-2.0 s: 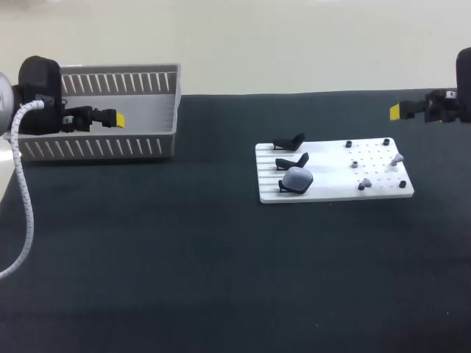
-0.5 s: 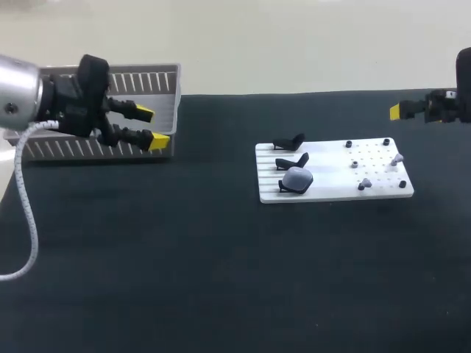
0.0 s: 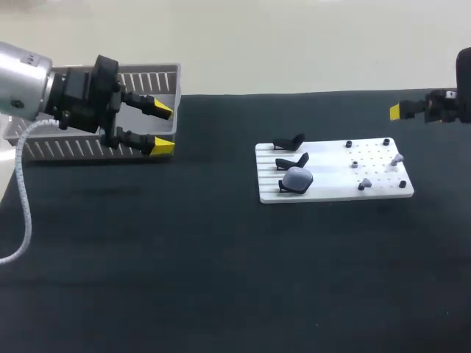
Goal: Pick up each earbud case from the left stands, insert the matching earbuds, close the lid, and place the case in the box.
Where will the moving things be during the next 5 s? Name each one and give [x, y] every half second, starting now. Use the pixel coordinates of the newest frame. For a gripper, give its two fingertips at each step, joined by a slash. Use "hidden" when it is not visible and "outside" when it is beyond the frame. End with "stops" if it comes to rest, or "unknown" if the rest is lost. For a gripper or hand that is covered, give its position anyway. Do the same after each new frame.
robot's left gripper: [169, 116]/[171, 148] [189, 125]/[188, 159] [228, 142]/[227, 175] [255, 154]/[252, 186] [265, 160]/[262, 190] [271, 164]/[270, 186] [277, 170]/[275, 190] [281, 174]/[279, 192] [285, 174]/[284, 191] [287, 174]/[286, 190] [292, 175]/[290, 189]

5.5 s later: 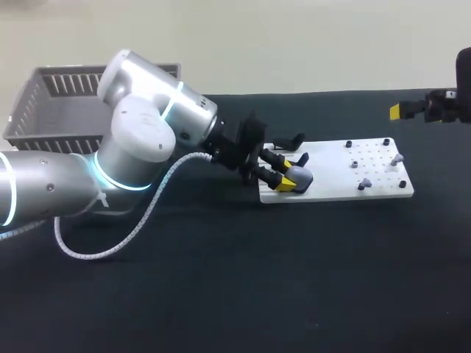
lavender earbud case: [297, 178] [299, 174] [289, 152] [286, 150] stops
robot's left gripper: [294, 176]/[293, 189] [295, 175]/[294, 185] [288, 153]/[286, 164] [283, 146]/[282, 158] stops
robot's right gripper: [393, 116]/[425, 119] [393, 116]/[425, 119] [393, 116]/[425, 119] [393, 116]/[425, 118] [393, 116]/[425, 119] [393, 116]/[425, 118] [379, 124]/[410, 119] [354, 144]/[386, 134] [324, 156]/[358, 143] [302, 162]/[335, 148] [294, 160]/[325, 147]

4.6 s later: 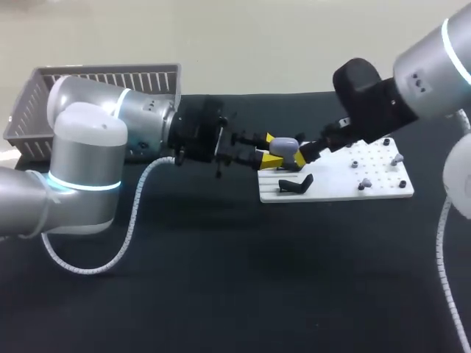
robot's right gripper: [299, 162]/[332, 148] [293, 160]/[323, 148] [289, 157]/[320, 145] [290, 155]/[322, 145] [291, 145]/[323, 134] [325, 137]/[360, 120] [376, 147]/[418, 128] [387, 160]/[427, 139] [382, 164]/[421, 146] [394, 161]/[411, 154] [393, 162]/[411, 155]

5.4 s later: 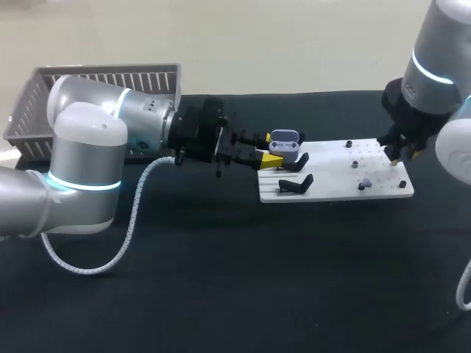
lavender earbud: hidden hidden hidden hidden hidden [360, 149] [353, 144] [329, 130] [316, 128] [305, 127] [292, 130]
robot's right gripper: [395, 162]/[409, 157] [395, 163]/[408, 158] [395, 162]/[405, 158] [393, 156]/[401, 153] [384, 158]/[393, 156] [355, 151]/[365, 149] [351, 147]/[361, 145] [321, 131]/[331, 132] [309, 128]/[319, 129] [307, 125]/[317, 127] [293, 129]/[302, 133]

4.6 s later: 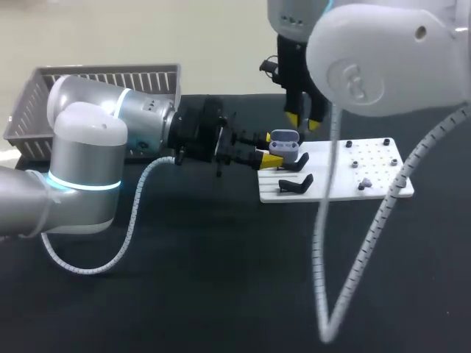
lavender earbud: [303, 127] [289, 131] [286, 135] [287, 137] [288, 138] [288, 140] [290, 143] stops
robot's right gripper: [303, 125]/[312, 128] [289, 130]/[298, 134] [285, 133]/[294, 137] [286, 137]/[295, 141] [290, 136]/[298, 140] [288, 139]/[296, 143] [281, 135]/[297, 143] [289, 144]/[341, 157] [341, 163]/[392, 182] [345, 173]/[391, 191] [355, 181]/[381, 191]

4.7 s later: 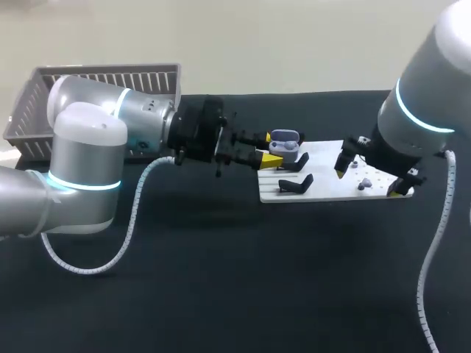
lavender earbud: [366, 183] [366, 183] [366, 183] [366, 183] [364, 177] [363, 148] [335, 126] [300, 128] [288, 132] [282, 136] [278, 139]
robot's right gripper: [344, 177]/[388, 194] [360, 181]/[381, 190] [360, 183]/[377, 190] [361, 183]/[372, 188] [362, 177]/[370, 180] [361, 149]/[369, 152] [331, 125]/[341, 126] [292, 127]/[301, 126] [281, 132]/[291, 130] [274, 138]/[283, 136] [273, 138]/[282, 136]

